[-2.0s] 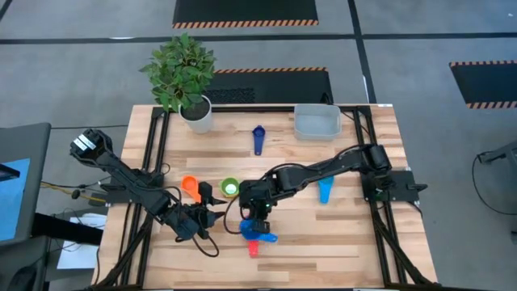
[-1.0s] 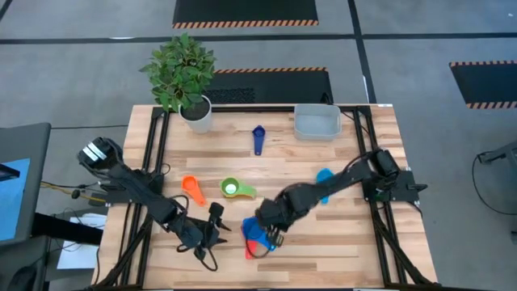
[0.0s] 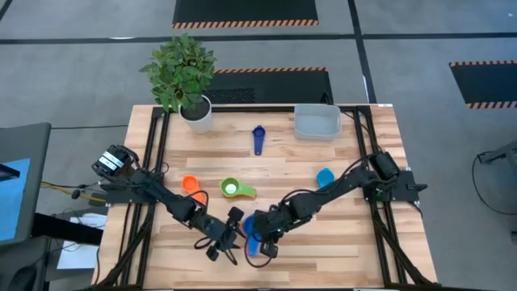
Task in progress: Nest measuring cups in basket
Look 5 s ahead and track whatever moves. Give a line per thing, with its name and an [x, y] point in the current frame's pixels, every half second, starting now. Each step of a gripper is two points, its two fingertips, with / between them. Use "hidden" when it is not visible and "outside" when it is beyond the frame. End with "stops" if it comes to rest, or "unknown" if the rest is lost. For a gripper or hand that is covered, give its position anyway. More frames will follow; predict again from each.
large blue measuring cup: [254, 232] [254, 232] [254, 232] [254, 232] [254, 232] [254, 232] [254, 232] [254, 232] [279, 251] stops
green measuring cup: [236, 188] [236, 188] [236, 188] [236, 188] [236, 188] [235, 189] [233, 195] [248, 221] [253, 236] [258, 240] [256, 243]
yellow measuring cup: [237, 190] [237, 190] [237, 190] [237, 190] [237, 190] [236, 190] [235, 197] [252, 218] [258, 231] [265, 234] [263, 239]
robot's left gripper: [245, 239]/[240, 247] [245, 236]/[240, 245] [233, 209]/[232, 219] [222, 183]/[225, 192] [226, 171]/[229, 178] [224, 173]/[227, 180] [231, 181]/[231, 182] [256, 206]/[256, 207] [265, 220]/[265, 220] [273, 224]/[272, 224] [269, 230]/[268, 230]
robot's right gripper: [261, 241]/[261, 241] [260, 242]/[260, 241] [269, 228]/[270, 227] [280, 205]/[280, 205] [282, 201]/[283, 197] [281, 201]/[283, 196] [282, 202]/[285, 197] [287, 211]/[288, 206] [289, 213]/[291, 208] [309, 216]/[310, 212] [305, 244]/[305, 243]

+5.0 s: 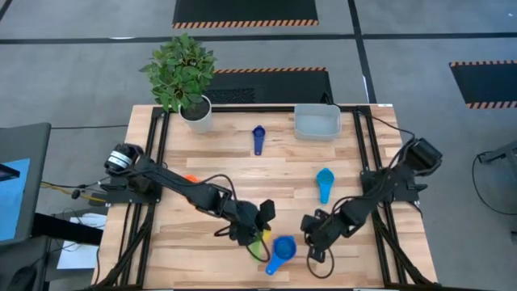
large blue measuring cup: [282, 253] [278, 255] [278, 255] [278, 255] [271, 256] [271, 256] [270, 255] [264, 249] [260, 245] stops
green measuring cup: [256, 243] [245, 249] [256, 251] [263, 252] [254, 250] [258, 248] [256, 252] [255, 249] [264, 240] [264, 235] [261, 241]
yellow measuring cup: [263, 239] [252, 243] [263, 244] [270, 247] [259, 244] [263, 243] [262, 246] [259, 245] [264, 241] [264, 237] [262, 244]
robot's left gripper: [269, 230]/[268, 230] [249, 240]/[249, 240] [270, 233]/[270, 233] [277, 236]/[277, 237] [267, 234]/[266, 234] [268, 230]/[267, 230] [270, 236]/[269, 237] [263, 232]/[263, 233] [263, 225]/[263, 226] [257, 224]/[257, 225] [254, 229]/[255, 232]
robot's right gripper: [305, 244]/[305, 243] [282, 234]/[282, 233] [286, 221]/[287, 220] [296, 252]/[296, 251] [274, 239]/[274, 238] [280, 235]/[280, 235] [281, 261]/[281, 261] [265, 236]/[265, 235] [269, 227]/[269, 226] [281, 216]/[281, 215] [285, 215]/[286, 213]

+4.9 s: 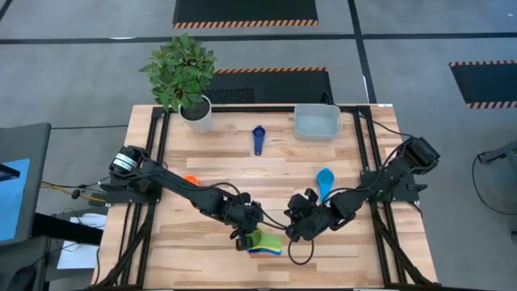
robot's left gripper: [255, 226]/[255, 229] [253, 230]/[253, 235] [245, 223]/[245, 228] [238, 205]/[239, 208] [247, 203]/[248, 207] [242, 226]/[242, 229] [238, 229]/[239, 233] [240, 232]/[241, 236] [239, 234]/[240, 238] [239, 234]/[240, 238] [245, 224]/[246, 228]
robot's right gripper: [284, 215]/[285, 213] [285, 214]/[286, 213] [288, 232]/[288, 231] [286, 238]/[286, 237] [268, 240]/[268, 240] [266, 270]/[266, 269] [268, 269]/[268, 268] [268, 278]/[268, 278] [264, 289]/[264, 288] [262, 271]/[262, 271] [260, 265]/[260, 265]

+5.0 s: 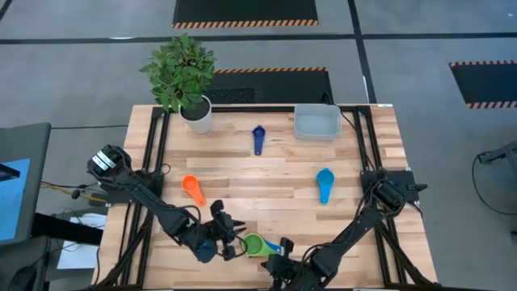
large blue measuring cup: [259, 246] [259, 246] [259, 246] [259, 246] [259, 246] [259, 245] [260, 244] [263, 238] [264, 236] [266, 234] [267, 230]
green measuring cup: [258, 247] [258, 247] [258, 247] [258, 247] [258, 247] [258, 247] [259, 247] [263, 240] [263, 238] [265, 235] [266, 232]
robot's left gripper: [245, 224]/[246, 228] [241, 236]/[241, 237] [234, 252]/[234, 252] [225, 269]/[225, 269] [234, 278]/[234, 278] [244, 262]/[244, 262] [244, 255]/[244, 255] [245, 245]/[245, 245] [244, 239]/[244, 239] [247, 246]/[247, 246] [248, 235]/[248, 235]
robot's right gripper: [260, 265]/[260, 265] [254, 268]/[254, 267] [269, 270]/[269, 270] [266, 269]/[266, 268] [264, 279]/[264, 279] [265, 268]/[265, 268] [267, 259]/[268, 259] [271, 250]/[271, 250] [276, 246]/[276, 246] [281, 242]/[281, 242] [283, 237]/[283, 237]

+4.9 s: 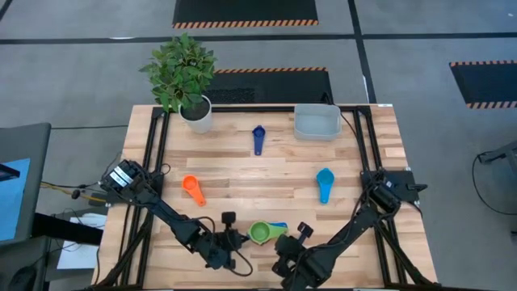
light blue measuring cup: [325, 184] [325, 184] [325, 184] [325, 184] [325, 184] [324, 186] [323, 188] [322, 191] [286, 211] [267, 229] [267, 231]
robot's left gripper: [249, 238]/[249, 238] [247, 232]/[247, 232] [239, 221]/[239, 221] [222, 200]/[222, 200] [200, 192]/[200, 192] [200, 177]/[201, 178] [203, 165]/[205, 168] [202, 164]/[204, 168] [204, 155]/[206, 158] stops
robot's right gripper: [280, 238]/[280, 238] [285, 235]/[285, 234] [284, 236]/[285, 236] [293, 195]/[293, 195] [311, 178]/[312, 177] [325, 179]/[334, 175] [328, 178]/[334, 176] [320, 180]/[321, 180] [276, 194]/[276, 194] [255, 220]/[255, 219] [258, 226]/[257, 224]

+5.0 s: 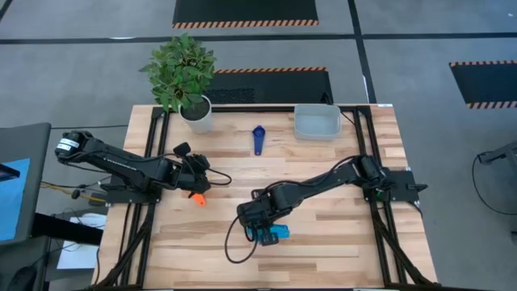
orange measuring cup: [192, 189] [192, 189] [192, 189] [194, 189] [201, 190] [207, 191] [208, 192] [209, 193] [230, 199] [252, 207] [266, 225]
robot's left gripper: [204, 159]/[206, 162] [204, 160]/[206, 163] [193, 161]/[196, 163] [186, 168]/[189, 170] [189, 174]/[192, 176] [199, 176]/[202, 181] [196, 179]/[201, 187] [200, 186]/[200, 187] [223, 192]/[223, 192] [245, 197]/[245, 197] [258, 212]/[258, 213]
robot's right gripper: [258, 226]/[257, 224] [258, 224]/[257, 218] [259, 217]/[259, 207] [259, 217]/[260, 208] [261, 222]/[261, 213] [269, 215]/[270, 206] [271, 214]/[272, 206] [281, 207]/[283, 200] [304, 189]/[305, 187] [326, 186]/[327, 185] [325, 188]/[326, 188]

